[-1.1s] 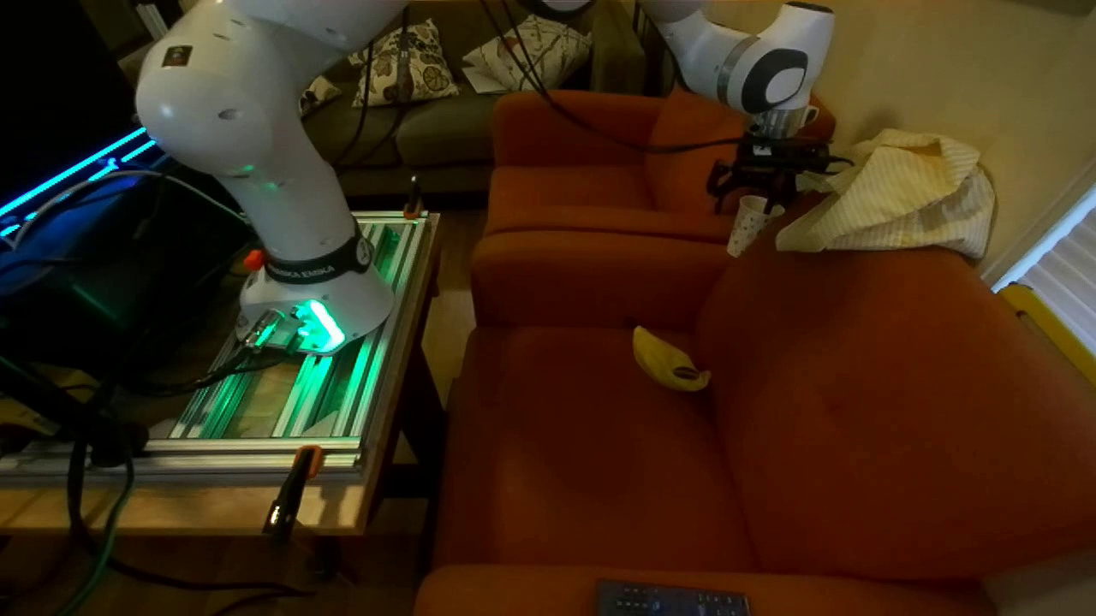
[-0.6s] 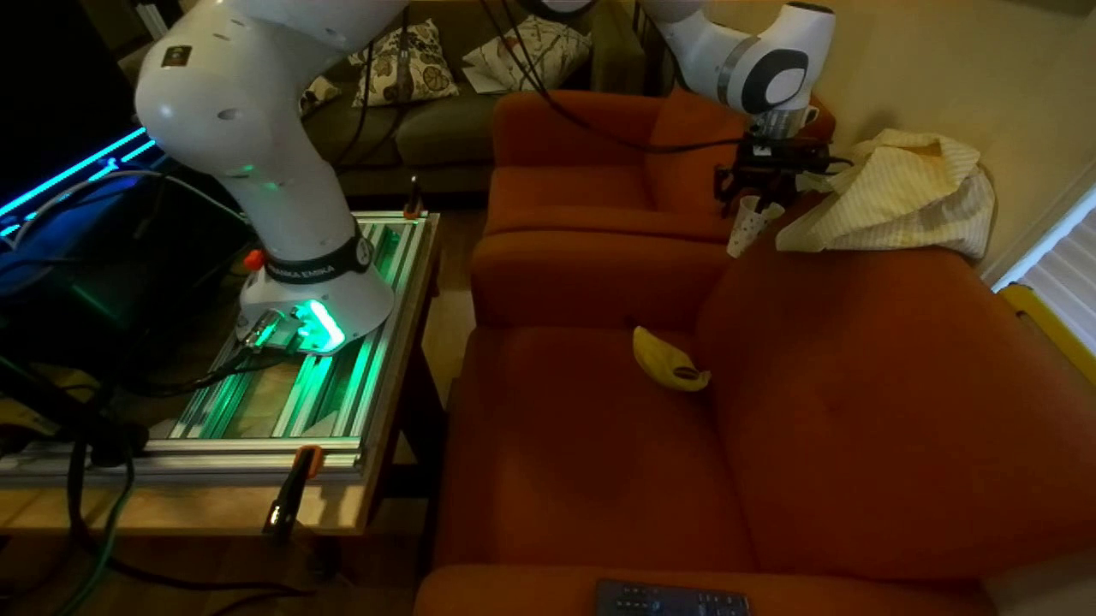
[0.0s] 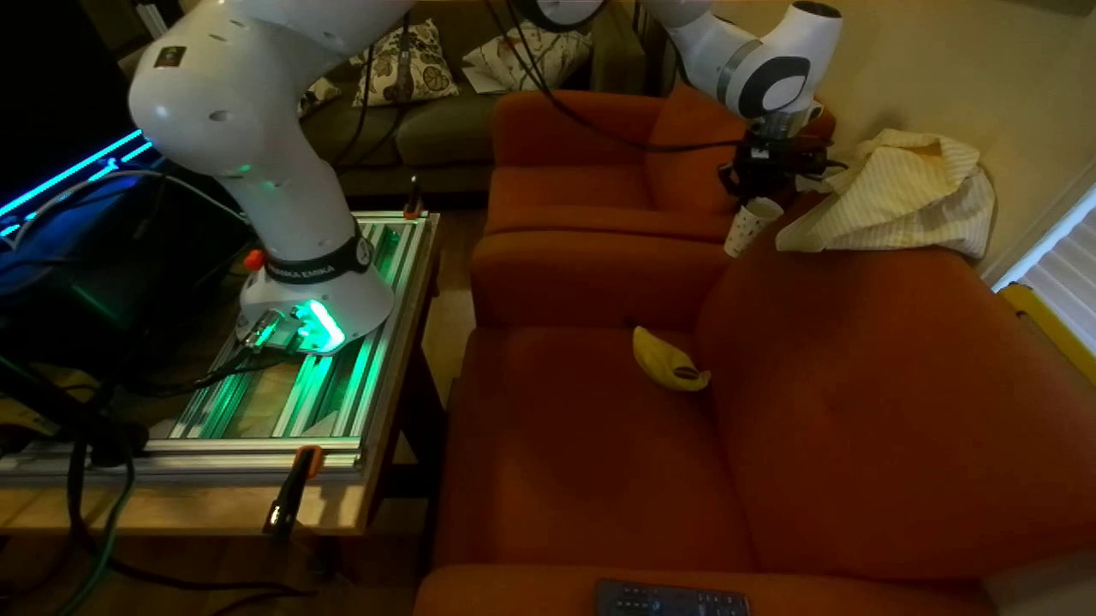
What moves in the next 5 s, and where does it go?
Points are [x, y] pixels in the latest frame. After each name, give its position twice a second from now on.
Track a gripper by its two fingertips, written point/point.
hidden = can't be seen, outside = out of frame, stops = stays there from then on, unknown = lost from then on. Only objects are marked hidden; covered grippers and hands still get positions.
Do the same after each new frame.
white dotted paper cup: [750, 224] [748, 223] [747, 222] [747, 222] [749, 225] [744, 228] [734, 231] stops
gripper: [741, 211]/[739, 211] [741, 207]/[739, 207] [752, 207]/[728, 205] [754, 210]/[727, 207] [741, 216]/[738, 216] [732, 218]/[731, 218] [721, 218]/[720, 218] [717, 222]/[708, 221] [727, 226]/[695, 222] [717, 227]/[705, 225] [711, 224]/[710, 224]

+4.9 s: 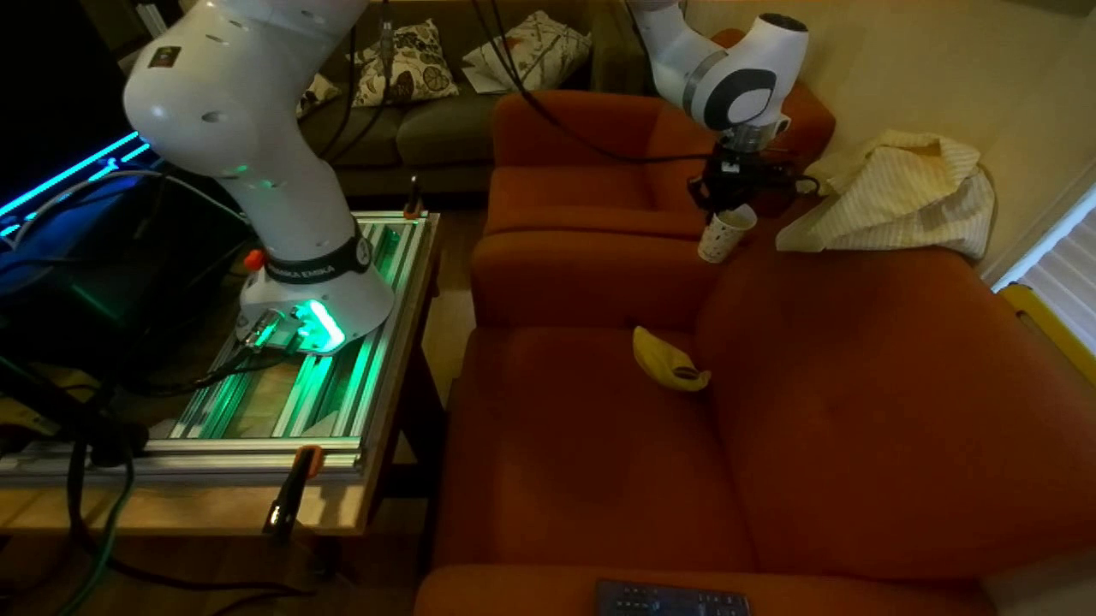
gripper: [710, 224]/[709, 224] [715, 224]/[714, 224] [719, 224]/[717, 223] [728, 225]/[713, 225] [743, 223]/[704, 221] [748, 218]/[703, 217] [747, 212]/[702, 211] [746, 205]/[701, 205] [741, 201]/[696, 193] [732, 197]/[690, 180] [736, 203]/[701, 178]

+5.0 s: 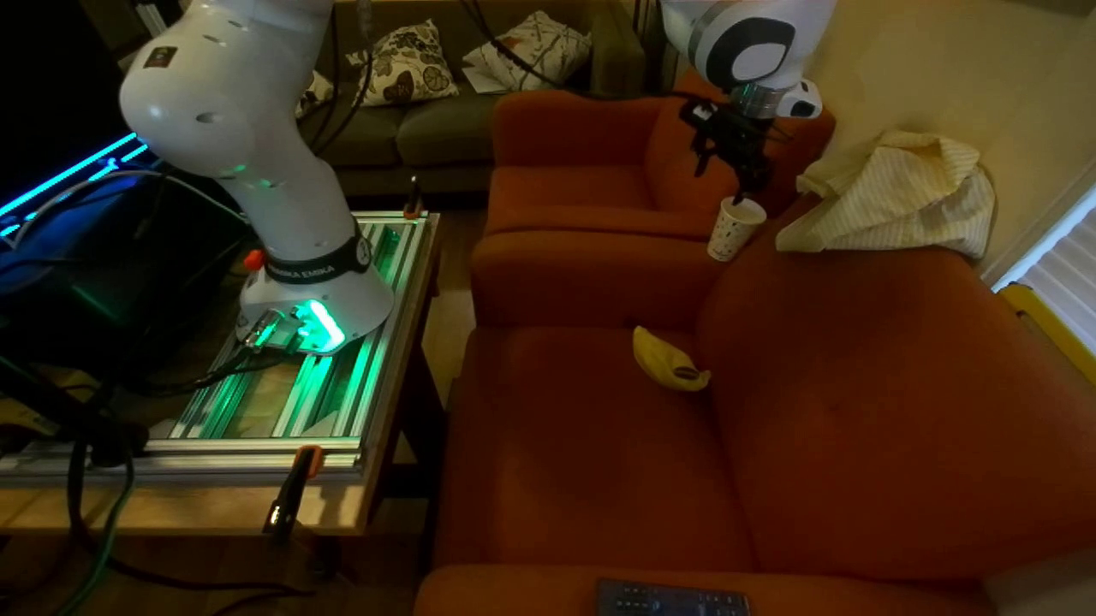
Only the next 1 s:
gripper: [736, 203]/[701, 178] [726, 213]/[696, 184] [710, 219]/[680, 189]

